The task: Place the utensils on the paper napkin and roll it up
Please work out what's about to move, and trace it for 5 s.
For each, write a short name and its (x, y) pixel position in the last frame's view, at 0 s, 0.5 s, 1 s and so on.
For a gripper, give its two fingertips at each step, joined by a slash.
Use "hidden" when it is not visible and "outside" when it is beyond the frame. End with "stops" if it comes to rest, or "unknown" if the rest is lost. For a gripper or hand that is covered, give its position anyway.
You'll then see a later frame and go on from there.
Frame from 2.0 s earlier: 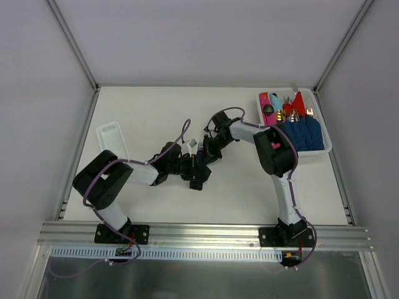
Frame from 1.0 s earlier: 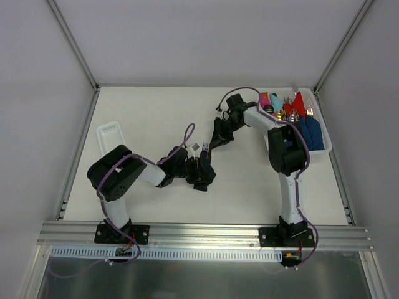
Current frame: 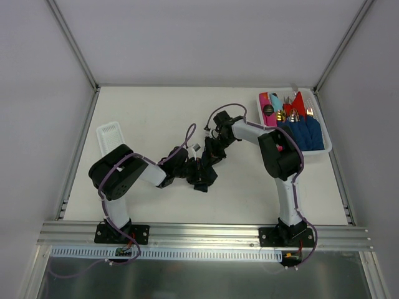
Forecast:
dark navy paper napkin: (205, 173) (205, 173) (206, 174) (207, 174) (206, 174) (208, 175) (210, 175) (210, 175) (209, 176) (207, 179) (209, 181)
robot's left gripper: (212, 182)/(212, 182) (203, 180)/(207, 181) (202, 182)/(205, 182) (203, 186)/(204, 186) (204, 184)/(205, 184) (207, 187)/(208, 187) (207, 189)/(207, 189) (207, 189)/(207, 189) (207, 190)/(208, 190) (203, 193)/(204, 193) (205, 196)/(205, 196)
robot's right gripper: (204, 168)/(205, 168) (205, 169)/(205, 169) (205, 169)/(205, 169) (205, 170)/(205, 170) (205, 170)/(205, 170) (205, 170)/(205, 170) (209, 163)/(210, 164) (209, 158)/(212, 159) (204, 169)/(205, 169) stops

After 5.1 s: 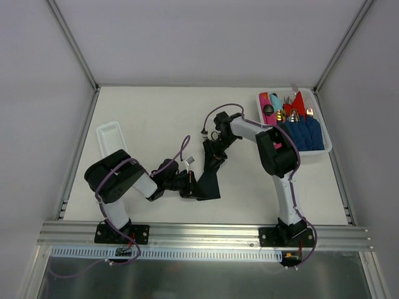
dark navy paper napkin: (209, 181) (209, 181) (207, 178) (205, 176) (206, 176) (207, 174) (207, 174) (207, 174) (206, 174) (205, 174) (202, 174)
robot's left gripper: (206, 197)/(206, 197) (206, 194)/(206, 194) (206, 192)/(206, 192) (204, 181)/(205, 181) (203, 187)/(204, 187) (206, 187)/(206, 187) (206, 187)/(206, 187) (206, 187)/(206, 187) (206, 187)/(206, 187) (205, 187)/(206, 187) (198, 183)/(202, 181)
robot's right gripper: (205, 171)/(207, 171) (209, 174)/(211, 174) (211, 178)/(213, 178) (211, 175)/(212, 175) (211, 175)/(213, 175) (210, 165)/(216, 165) (207, 156)/(215, 157) (206, 165)/(214, 167) (207, 166)/(211, 167) (207, 167)/(207, 167) (204, 164)/(204, 164)

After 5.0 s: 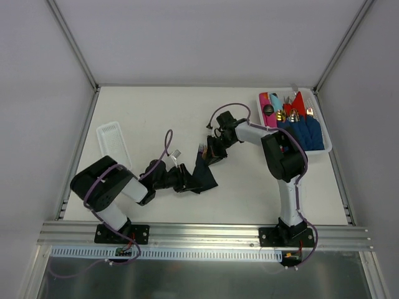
dark navy paper napkin: (202, 174) (199, 171) (199, 168) (202, 166) (203, 166) (201, 168) (200, 170) (199, 172) (200, 172) (198, 165) (189, 145)
metal fork: (198, 164) (197, 161) (197, 156) (198, 155) (198, 154) (196, 156) (193, 157) (191, 159) (190, 160) (187, 153) (175, 136)
copper knife: (201, 166) (199, 162) (198, 157) (199, 155) (199, 155) (197, 157) (195, 158) (193, 160) (193, 161) (189, 154) (177, 136)
robot's left gripper: (200, 185)/(202, 184) (174, 166)/(185, 162) (174, 165)/(183, 162) (174, 160)/(181, 160) (179, 154)/(183, 159) (188, 154)/(188, 161) (194, 152)/(192, 164) (199, 155)/(194, 168) (197, 162)/(197, 164) (196, 154)/(196, 155) (175, 123)/(176, 124)
robot's right gripper: (205, 165)/(205, 165) (201, 160)/(201, 160) (199, 156)/(199, 156) (199, 153)/(199, 153) (202, 151)/(202, 151) (199, 159)/(199, 159) (196, 160)/(196, 160) (194, 161)/(194, 161) (194, 161)/(194, 161) (198, 144)/(199, 140) (214, 119)/(217, 116)

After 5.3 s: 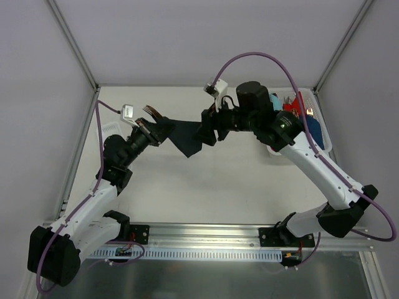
metal fork: (167, 126) (170, 128) (172, 129) (172, 128) (172, 128) (173, 127) stops
copper knife: (169, 126) (171, 127) (174, 128) (174, 128) (174, 127) (175, 126) stops
robot's left gripper: (174, 123)/(174, 123) (183, 127)/(183, 127) (181, 126)/(182, 126) (180, 126)/(181, 126) (181, 124)/(181, 124) (182, 123)/(183, 123) stops
robot's right gripper: (193, 136)/(200, 127) (186, 144)/(195, 133) (186, 149)/(195, 139) (189, 154)/(198, 143) (192, 156)/(201, 146) (191, 147)/(200, 137) (187, 149)/(196, 139) (206, 135)/(219, 123) (200, 135)/(205, 127) (190, 148)/(200, 135) (187, 151)/(195, 139)

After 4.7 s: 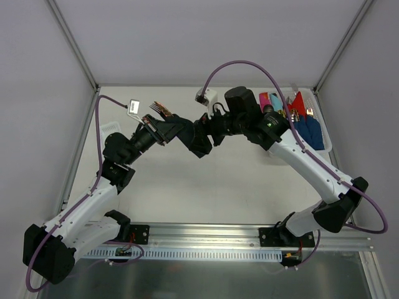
dark navy paper napkin: (188, 134) (190, 135) (191, 136) (193, 136) (194, 136) (196, 138) (198, 140) (200, 140) (229, 127) (278, 122) (283, 122)
metal fork: (174, 126) (176, 126) (178, 125) (180, 125) (183, 125) (185, 126) (188, 127) (189, 128) (222, 116) (274, 112) (279, 112)
copper knife: (176, 125) (178, 125) (180, 125) (183, 124) (186, 124) (188, 125) (191, 127) (192, 127) (225, 115) (276, 111) (282, 112)
robot's left gripper: (185, 122)/(185, 122) (186, 123)/(187, 123) (188, 122)/(189, 122) (191, 121)/(192, 121) (194, 123)/(194, 123) (196, 123)/(196, 123) (197, 125)/(198, 125) (197, 124)/(199, 124) (181, 121)/(191, 123) (183, 128)/(193, 131) (185, 131)/(195, 133)
robot's right gripper: (189, 148)/(199, 135) (187, 149)/(194, 139) (189, 146)/(192, 143) (190, 145)/(191, 144) (190, 147)/(191, 146) (190, 145)/(191, 145) (189, 142)/(190, 142) (191, 142)/(191, 142) (222, 130)/(223, 130) (277, 124)/(278, 124) (279, 122)/(279, 123)

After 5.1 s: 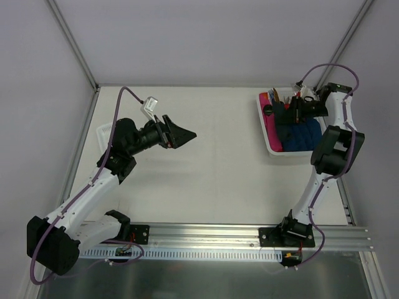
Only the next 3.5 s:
dark navy paper napkin: (282, 122) (276, 129) stops
metal fork: (278, 113) (273, 122) (273, 125) (273, 125) (273, 126) (273, 126) (273, 126) hidden
copper knife: (281, 112) (276, 121) (276, 125) (276, 125) (276, 126) (276, 126) (276, 126) hidden
robot's left gripper: (185, 132)/(196, 133) (186, 133)/(197, 134) (186, 133)/(197, 134) (186, 133)/(197, 134) (185, 134)/(196, 135) (181, 135)/(193, 135) (162, 137)/(180, 133) (159, 150)/(177, 146)
robot's right gripper: (276, 123)/(276, 124) (271, 130)/(272, 131) (271, 134)/(271, 135) (270, 133)/(273, 135) (272, 132)/(278, 135) (280, 128)/(290, 130) (278, 112)/(294, 110) (227, 163)/(240, 152)

